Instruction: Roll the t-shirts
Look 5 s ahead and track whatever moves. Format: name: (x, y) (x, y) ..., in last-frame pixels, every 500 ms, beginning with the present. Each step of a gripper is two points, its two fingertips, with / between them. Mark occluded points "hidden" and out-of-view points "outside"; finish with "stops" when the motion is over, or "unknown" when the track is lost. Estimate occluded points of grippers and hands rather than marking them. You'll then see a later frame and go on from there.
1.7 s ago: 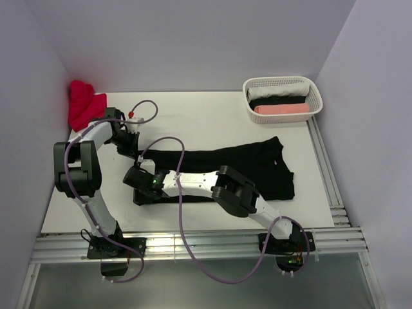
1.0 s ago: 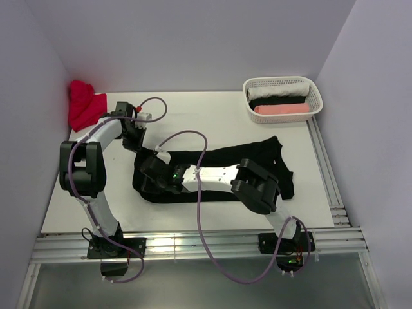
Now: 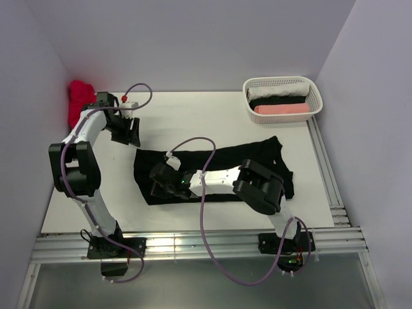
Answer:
robot's left gripper: (129, 144)/(140, 145) (134, 163)/(144, 161) (139, 160)/(141, 160) (145, 154)/(145, 154) (149, 153)/(149, 153) (136, 152)/(146, 154) (129, 165)/(142, 164) (135, 172)/(146, 166) (136, 170)/(143, 164) (140, 167)/(140, 167) (145, 161)/(145, 161)

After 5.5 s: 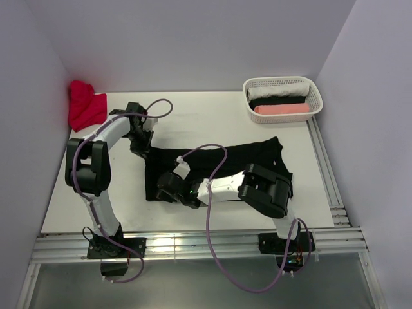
robot's left gripper: (149, 160)/(149, 160) (152, 157)/(152, 157) (161, 163)/(162, 163) (160, 162)/(166, 165) (162, 161)/(169, 164) (165, 154)/(176, 159) (160, 139)/(164, 140) (159, 145)/(159, 145) (165, 152)/(165, 152) stops
robot's right gripper: (156, 193)/(156, 193) (160, 194)/(160, 194) (164, 195)/(164, 195) (164, 192)/(167, 193) (156, 179)/(159, 181) (164, 185)/(166, 185) (164, 186)/(165, 186) (164, 186)/(164, 186) (164, 187)/(164, 187) (162, 172)/(164, 173) (169, 159)/(170, 160)

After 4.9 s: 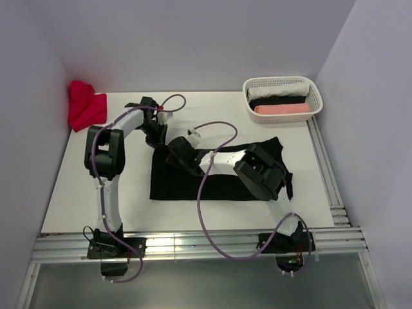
robot's left gripper: (165, 152)/(165, 152) (164, 149)/(169, 149) (147, 140)/(154, 139) (152, 154)/(160, 151) (160, 153)/(160, 153) stops
robot's right gripper: (167, 158)/(168, 159) (169, 161)/(170, 162) (169, 161)/(169, 162) (169, 161)/(169, 161) (169, 161)/(170, 161) (176, 156)/(182, 159) (151, 154)/(158, 156) (155, 166)/(162, 167) (149, 172)/(158, 173) (151, 179)/(161, 180) (152, 186)/(160, 186)

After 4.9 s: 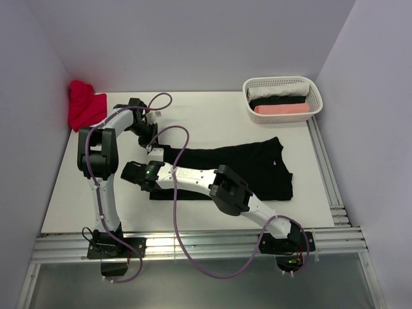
robot's left gripper: (160, 152)/(160, 152) (160, 152)/(160, 152) (157, 147)/(163, 147) (154, 143)/(160, 143) (152, 159)/(157, 158) (160, 158)/(162, 158) (163, 158)/(163, 158) (165, 155)/(165, 155) (167, 155)/(167, 155) stops
robot's right gripper: (151, 185)/(161, 185) (157, 187)/(157, 187) (157, 186)/(157, 186) (160, 187)/(160, 187) (159, 186)/(159, 186) (159, 185)/(159, 185) (162, 186)/(162, 186) (164, 182)/(170, 186) (152, 166)/(162, 169) (163, 170)/(172, 172) (172, 172)/(173, 173)

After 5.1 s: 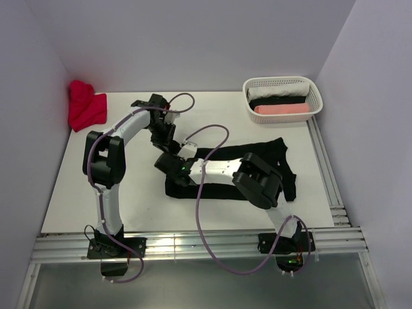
black t-shirt: (230, 171) (230, 171) (230, 171) (230, 171) (230, 171) (230, 171) (230, 171) (230, 171) (230, 171) (229, 171) (218, 171)
robot's left gripper: (168, 152)/(171, 153) (160, 149)/(168, 149) (166, 162)/(173, 159) (174, 160)/(175, 160) (174, 160)/(174, 160) (174, 160)/(174, 160) (174, 160)/(174, 160) (174, 160)/(174, 160) (173, 160)/(173, 160) (170, 160)/(170, 160) (155, 163)/(156, 163)
robot's right gripper: (174, 172)/(175, 173) (175, 172)/(175, 172) (174, 172)/(174, 172) (174, 172)/(175, 173) (177, 174)/(184, 178) (168, 169)/(174, 170) (169, 177)/(174, 178) (165, 182)/(173, 184) (165, 184)/(172, 184) (168, 185)/(169, 185) (155, 189)/(156, 189)

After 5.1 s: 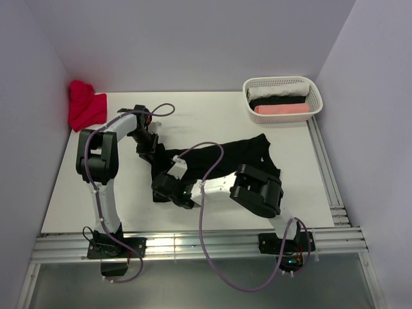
black t-shirt: (216, 171) (216, 171) (217, 171) (218, 173) (218, 173) (218, 173) (219, 173) (219, 173) (220, 173) (222, 172) (227, 171)
robot's left gripper: (153, 163)/(156, 163) (152, 156)/(159, 156) (156, 155)/(158, 155) (155, 140)/(164, 139) (150, 166)/(157, 164) (156, 165)/(162, 163) (161, 165)/(162, 165) (162, 164)/(163, 164) (163, 163)/(164, 163) (164, 162)/(166, 163) (160, 157)/(169, 157)
robot's right gripper: (156, 190)/(157, 190) (154, 190)/(155, 190) (156, 190)/(157, 190) (160, 195)/(161, 196) (160, 191)/(160, 192) (160, 191)/(160, 192) (164, 192)/(166, 196) (164, 187)/(172, 192) (160, 178)/(171, 181) (171, 179)/(172, 179) (180, 179)/(180, 180)

